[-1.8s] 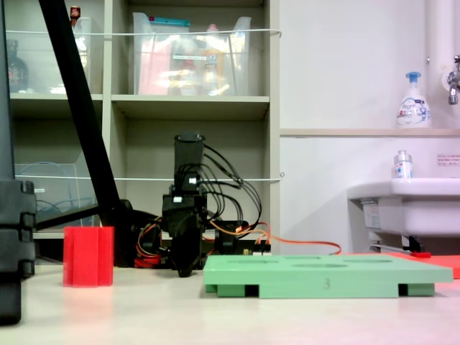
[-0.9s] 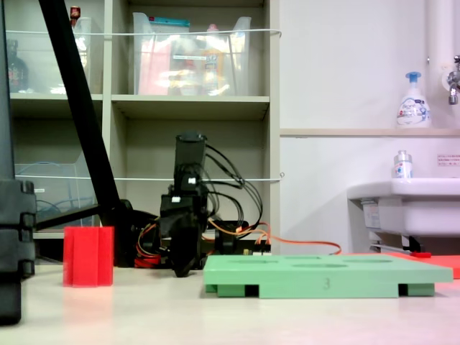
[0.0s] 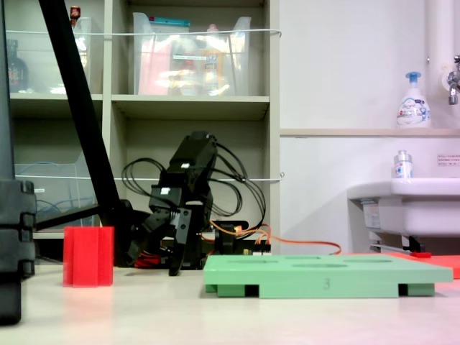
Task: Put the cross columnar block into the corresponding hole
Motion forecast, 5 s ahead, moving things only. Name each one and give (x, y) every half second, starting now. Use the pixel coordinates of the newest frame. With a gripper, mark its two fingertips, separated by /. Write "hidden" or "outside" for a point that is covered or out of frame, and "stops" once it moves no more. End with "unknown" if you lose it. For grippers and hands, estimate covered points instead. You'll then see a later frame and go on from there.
red cross-shaped columnar block: (88, 257) (88, 257) (88, 257) (88, 257) (94, 256) (98, 253) (125, 239) (190, 221) (243, 219) (251, 224) (255, 228)
black robot gripper: (129, 262)/(173, 274) (122, 204)/(184, 220) (78, 188)/(149, 218) (45, 222)/(133, 253) (51, 244)/(126, 261) (67, 240)/(128, 256) (99, 221)/(157, 236) (165, 203)/(222, 213) (217, 204)/(273, 210) (226, 209)/(282, 215) (231, 213)/(288, 220)

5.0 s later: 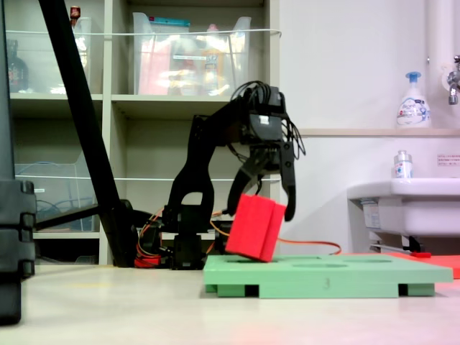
red cross-shaped columnar block: (255, 228) (254, 229) (255, 229) (254, 229) (254, 230) (258, 239) (259, 242) (255, 251) (254, 255) stops
black robot gripper: (231, 213)/(288, 220) (230, 215)/(287, 221) (230, 215)/(287, 221) (229, 215)/(286, 221) (231, 216)/(287, 223) (236, 224)/(291, 233) (235, 227)/(290, 236) (223, 226)/(287, 241) (212, 173)/(280, 197) (169, 89)/(224, 122) (152, 111)/(187, 138)

